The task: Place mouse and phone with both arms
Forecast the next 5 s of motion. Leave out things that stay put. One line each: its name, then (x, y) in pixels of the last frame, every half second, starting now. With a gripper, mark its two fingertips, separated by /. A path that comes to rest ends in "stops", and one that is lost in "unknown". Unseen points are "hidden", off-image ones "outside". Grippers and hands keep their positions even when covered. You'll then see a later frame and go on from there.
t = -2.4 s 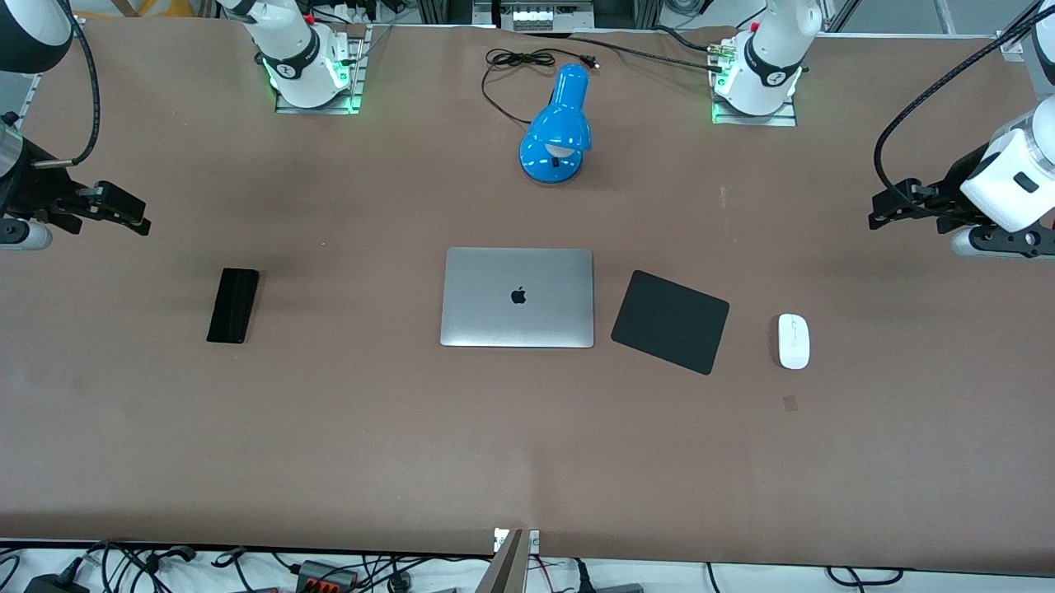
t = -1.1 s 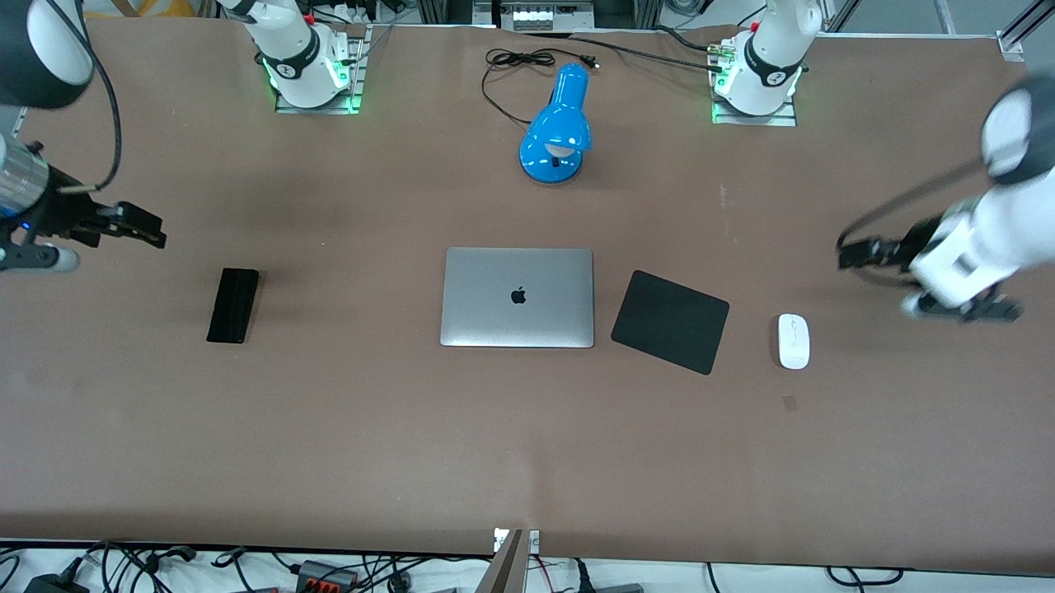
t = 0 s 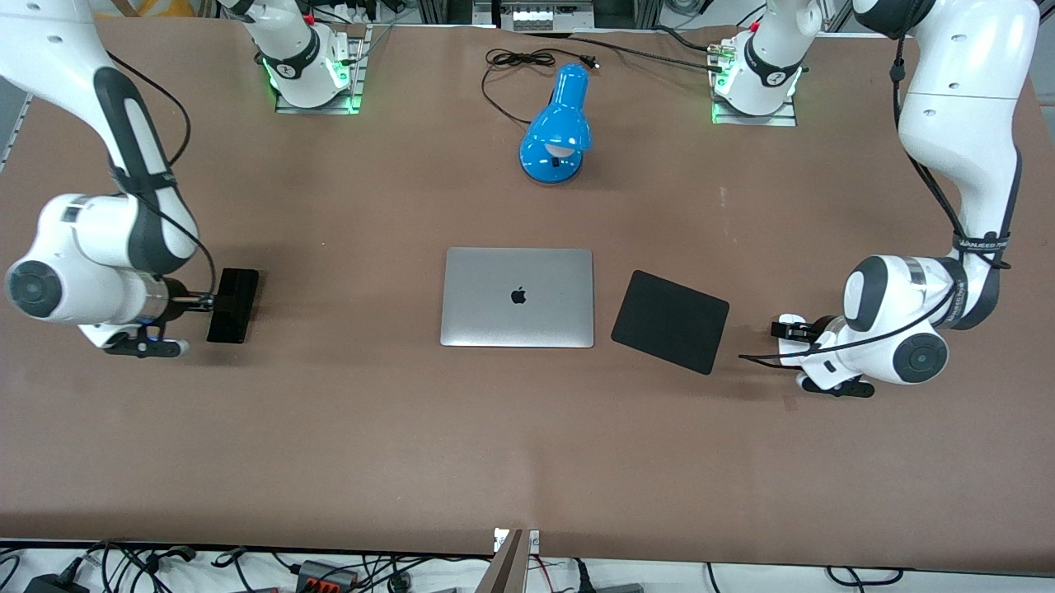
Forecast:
black smartphone: (232, 305) (232, 305) (232, 305) (232, 305) (232, 305) (292, 301) (351, 298) (397, 296) (407, 298) stops
white computer mouse: (793, 341) (792, 342) (791, 343) (729, 324) (689, 318) stops
robot's left gripper: (777, 327)/(820, 332) (769, 331)/(811, 336) (773, 336)/(800, 339) (714, 319)/(742, 321) (672, 311)/(700, 313) (684, 312)/(727, 313) (805, 315)/(853, 309) (849, 272)/(906, 267) (842, 227)/(900, 223) (853, 232)/(913, 230) (867, 234)/(928, 231)
robot's right gripper: (187, 303)/(231, 305) (207, 303)/(248, 306) (212, 301)/(251, 306) (215, 302)/(253, 307) (218, 301)/(250, 306) (227, 307)/(263, 307) (325, 302)/(361, 299) (379, 295)/(414, 296) (390, 295)/(424, 295) stops

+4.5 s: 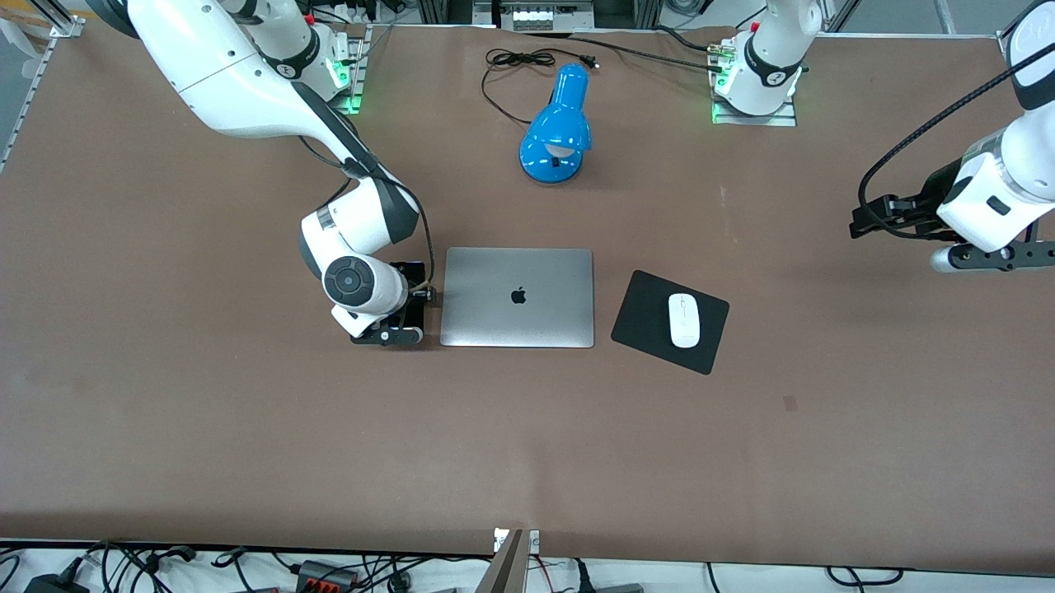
robot's right gripper: (389, 297)/(423, 297) (389, 299)/(427, 298) (338, 311)/(387, 314) (221, 291)/(281, 299) (90, 294)/(154, 299) (49, 273)/(115, 278) (69, 241)/(133, 246) (76, 224)/(138, 228) (71, 223)/(135, 225) stops

